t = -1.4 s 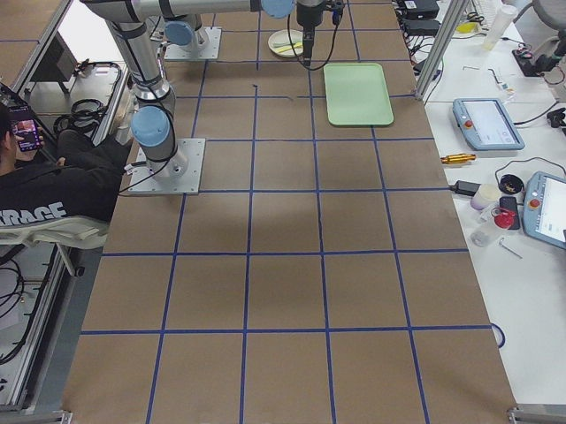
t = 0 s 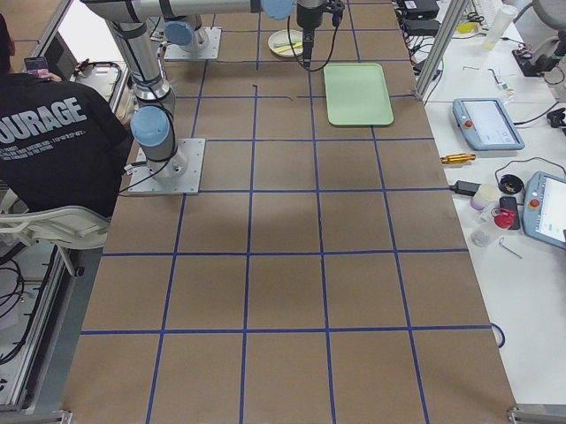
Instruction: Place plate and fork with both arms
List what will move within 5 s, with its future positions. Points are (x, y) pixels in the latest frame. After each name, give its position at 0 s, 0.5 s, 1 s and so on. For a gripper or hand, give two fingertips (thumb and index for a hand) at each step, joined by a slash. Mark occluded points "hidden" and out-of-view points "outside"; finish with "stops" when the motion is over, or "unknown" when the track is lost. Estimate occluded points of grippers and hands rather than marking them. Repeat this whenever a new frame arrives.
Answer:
white round plate: (288, 43) (288, 43) (288, 43) (288, 43) (288, 43) (288, 43) (288, 43) (305, 48) (323, 53) (339, 60) (353, 74)
yellow plastic fork: (288, 48) (288, 48) (288, 48) (288, 48) (288, 48) (288, 48) (288, 48) (305, 52) (322, 57) (338, 65) (352, 79)
pale green spoon: (287, 42) (287, 42) (287, 42) (287, 42) (287, 42) (287, 42) (287, 42) (303, 46) (320, 51) (336, 60) (350, 73)
hand on the right: (49, 75)/(50, 72) (48, 65)/(49, 61) (47, 55)/(47, 50) (38, 49)/(36, 44) (24, 44)/(21, 41) (11, 40)/(6, 38) outside outside outside outside outside
robot's left gripper: outside outside outside outside/(302, 9) (289, 21)/(291, 28) (286, 30)/(288, 36) (286, 35)/(287, 36) (293, 32)/(293, 33) (312, 31)/(312, 32) (344, 56)/(344, 56) (356, 70)/(356, 71)

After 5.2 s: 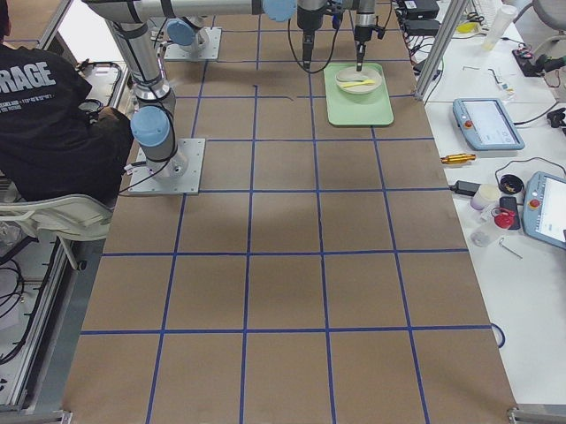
robot's left gripper: (358, 70)/(358, 70) (358, 68)/(358, 68) (359, 69)/(359, 69) (361, 68)/(361, 70) (358, 37)/(359, 44) outside outside/(310, 2) outside/(308, 4) stops
robot's right gripper: (308, 52)/(307, 68) (308, 52)/(306, 68) (308, 51)/(306, 68) (308, 51)/(306, 68) (308, 51)/(306, 68) (308, 51)/(306, 68) (311, 54)/(310, 69) (321, 58)/(319, 73) (349, 62)/(352, 77) (350, 69)/(353, 84) (349, 75)/(351, 86)

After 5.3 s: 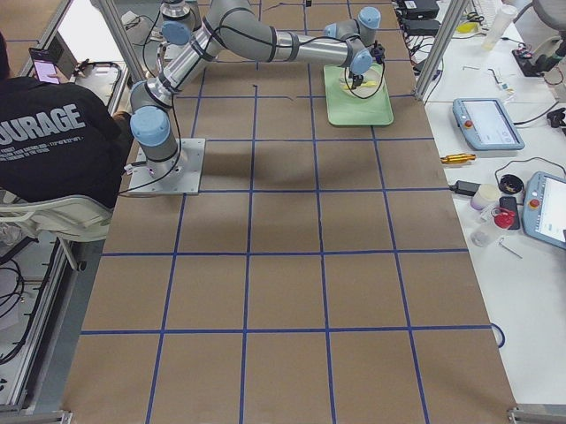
yellow plastic fork: (359, 86) (359, 86) (359, 85) (360, 82) (362, 88) (363, 100) (362, 105) stops
hand on the left: outside outside outside (12, 132)/(15, 126) (10, 133)/(13, 127) (6, 134)/(10, 129) (4, 133)/(9, 130) (3, 133)/(7, 130) (3, 137)/(5, 132) (3, 142)/(4, 133) (4, 144)/(3, 133)
hand on the right: (50, 76)/(56, 68) (53, 83)/(61, 73) (52, 94)/(60, 84) (37, 117)/(42, 109) (27, 132)/(32, 121) (23, 140)/(27, 122) (27, 131)/(28, 119) (30, 127)/(28, 119) (29, 133)/(28, 125) (28, 138)/(28, 130) (27, 141)/(27, 133)
robot's right gripper: (350, 78)/(353, 89) (350, 83)/(352, 91) (350, 85)/(351, 91) (350, 86)/(351, 90) (354, 79)/(355, 83) (354, 101)/(354, 105) (351, 104)/(352, 109) (346, 86)/(348, 102) (322, 72)/(324, 89) (307, 64)/(309, 80) (304, 63)/(306, 79)

